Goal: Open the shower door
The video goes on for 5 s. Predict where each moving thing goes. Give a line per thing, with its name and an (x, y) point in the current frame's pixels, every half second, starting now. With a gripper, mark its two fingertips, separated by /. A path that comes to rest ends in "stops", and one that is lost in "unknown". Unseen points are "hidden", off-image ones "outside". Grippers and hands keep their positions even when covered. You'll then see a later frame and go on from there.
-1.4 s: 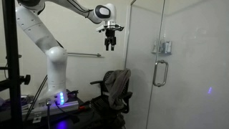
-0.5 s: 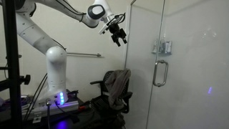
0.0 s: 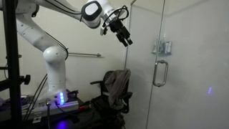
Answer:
gripper: (132, 43)/(127, 46) (141, 46)/(134, 50) (143, 63)/(136, 64) (149, 56)/(141, 59) (149, 60)/(143, 61) (149, 61)/(142, 61) (152, 55)/(145, 56) (151, 61)/(145, 62) (152, 61)/(145, 62) (156, 61)/(149, 62) (156, 61)/(149, 62)

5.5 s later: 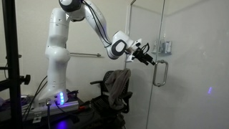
gripper: (154, 64)/(148, 64) (161, 63)/(154, 65) (164, 66)/(157, 67) (165, 65)/(158, 66) (161, 61)/(154, 62) (152, 63)/(146, 63) (155, 67)/(148, 67) (158, 65)/(151, 66) (162, 67)/(154, 67) (159, 70)/(156, 70) (158, 70)/(156, 70)

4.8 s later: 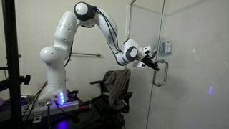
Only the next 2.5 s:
glass shower door: (192, 66) (188, 66) (184, 66) (180, 66) (177, 66) (177, 66)
gripper: (158, 70)/(156, 70) (155, 70)/(153, 70) (144, 71)/(143, 71) (135, 72)/(134, 72) (130, 73)/(130, 72) unknown

